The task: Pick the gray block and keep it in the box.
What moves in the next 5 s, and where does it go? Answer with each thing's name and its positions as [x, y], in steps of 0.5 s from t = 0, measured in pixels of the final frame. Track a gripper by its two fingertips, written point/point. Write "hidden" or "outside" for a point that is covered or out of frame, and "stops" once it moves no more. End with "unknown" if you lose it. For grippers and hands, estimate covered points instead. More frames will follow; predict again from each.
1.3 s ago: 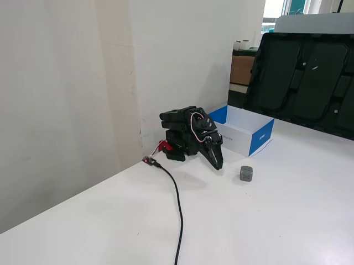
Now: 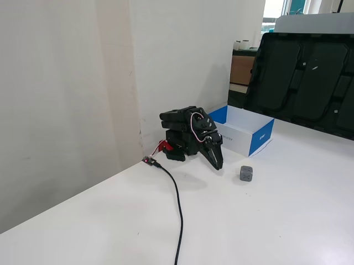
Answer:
gripper: [221, 169]/[221, 169] [221, 169]/[221, 169] [222, 169]/[222, 169] [225, 165]/[225, 165] [229, 158]/[229, 158] [234, 156]/[235, 156] [237, 160]/[249, 159] [237, 167]/[250, 167] [240, 172]/[255, 172] [241, 175]/[255, 175] [241, 175]/[249, 175]

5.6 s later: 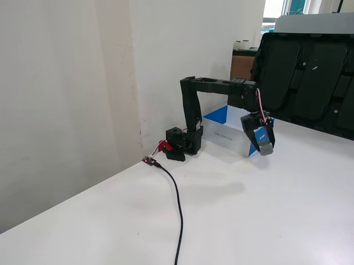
gray block: [265, 147] [268, 119] [255, 109] [247, 112] [250, 135] stops
gripper: [259, 152]/[267, 150] [265, 123]/[272, 121] [250, 112]/[256, 109] [242, 116]/[248, 113] [240, 118]/[248, 115] [248, 124]/[248, 124] [250, 141]/[250, 141] [237, 163]/[237, 163] [234, 163]/[234, 163] [228, 166]/[228, 166] [225, 168]/[225, 168]

